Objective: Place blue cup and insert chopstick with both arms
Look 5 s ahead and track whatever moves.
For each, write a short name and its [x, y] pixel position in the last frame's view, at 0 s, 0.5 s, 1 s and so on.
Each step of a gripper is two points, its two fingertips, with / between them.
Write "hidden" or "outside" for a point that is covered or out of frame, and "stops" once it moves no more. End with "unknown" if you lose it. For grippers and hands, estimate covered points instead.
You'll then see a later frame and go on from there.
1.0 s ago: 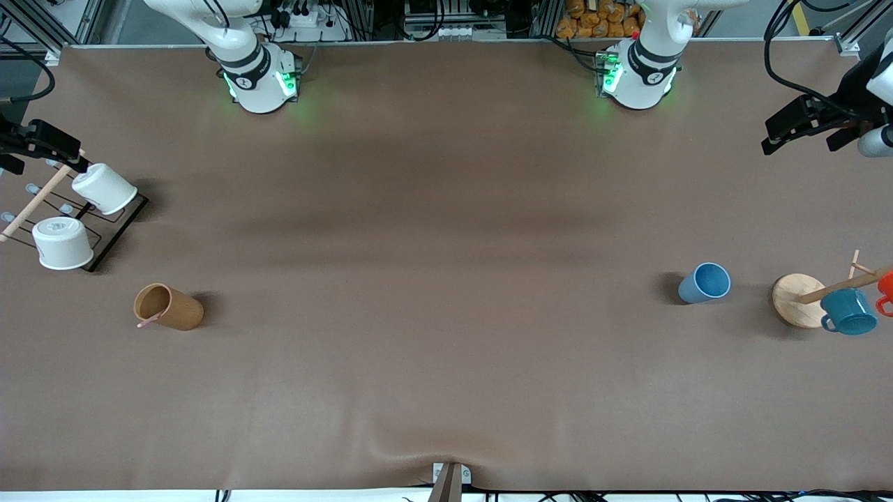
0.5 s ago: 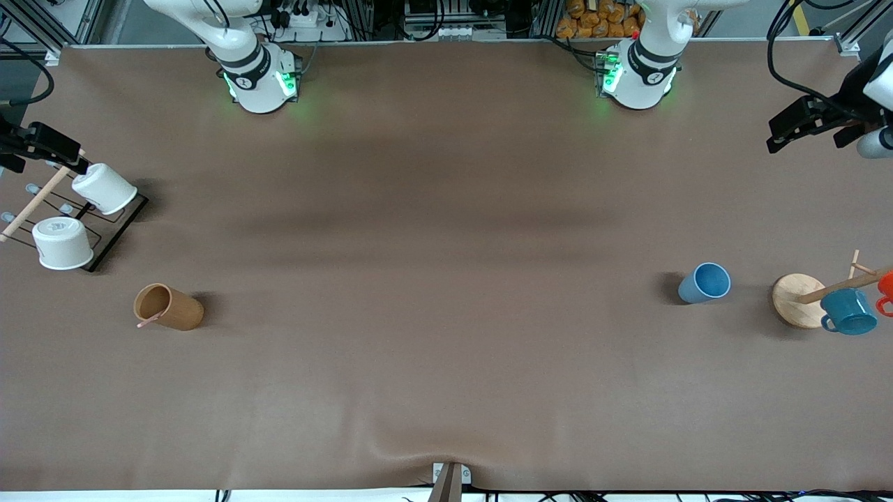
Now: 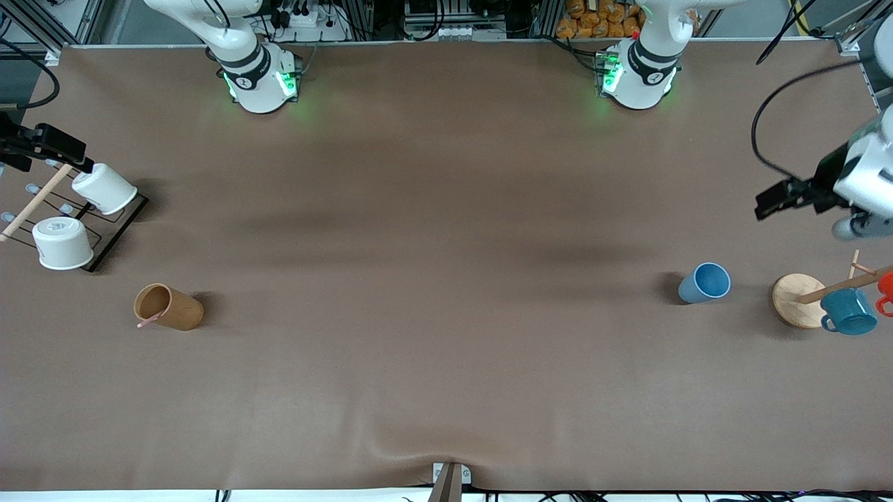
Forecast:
blue cup: [705, 283] [705, 283] [705, 283] [705, 283] [702, 284] [683, 283] [635, 277] [560, 264] [502, 252] [475, 246] [455, 241]
pink chopstick: [158, 317] [158, 317] [158, 317] [158, 317] [158, 317] [158, 317] [158, 317] [158, 316] [160, 312] [158, 306] [150, 298]
robot's left gripper: [760, 214]/[814, 207] [727, 263]/[772, 258] [723, 276]/[765, 270] [713, 280]/[748, 275] [717, 281]/[727, 280] [705, 287]/[708, 287] [653, 277]/[655, 276] [573, 262]/[575, 262] [509, 246]/[512, 246] [478, 242]/[480, 241] [465, 238]/[474, 235]
robot's right gripper: [32, 166]/[89, 168] [14, 167]/[70, 167] [14, 196]/[70, 196] [65, 257]/[116, 258] [98, 319]/[145, 319] [107, 332]/[154, 331] [120, 330]/[155, 330] [131, 324]/[153, 324] [136, 323]/[150, 323] [138, 321]/[143, 321] [116, 309]/[122, 309]

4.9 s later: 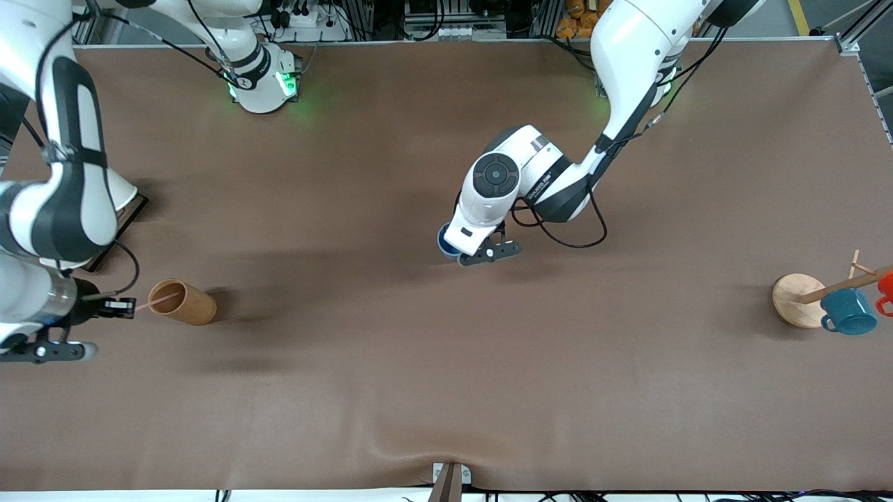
pink chopstick: [156, 301] [162, 286] [248, 271] [358, 248] [418, 232] [458, 224] [460, 233] [463, 245] stops
robot's left gripper: [467, 236]/[471, 236] [458, 251]/[488, 243] [560, 260]/[602, 239] [678, 252]/[722, 227] [724, 219]/[778, 203] [765, 186]/[822, 175] [765, 181]/[823, 171] [764, 182]/[821, 172] [763, 182]/[820, 172] stops
robot's right gripper: [125, 313]/[130, 313] [104, 293]/[110, 293] [186, 275]/[192, 273] [353, 241]/[357, 238] [435, 222]/[439, 218] [464, 206]/[467, 202] [467, 222]/[470, 218] [460, 236]/[465, 230] [442, 242]/[468, 212] [278, 272]/[328, 248] [92, 241]/[155, 234]

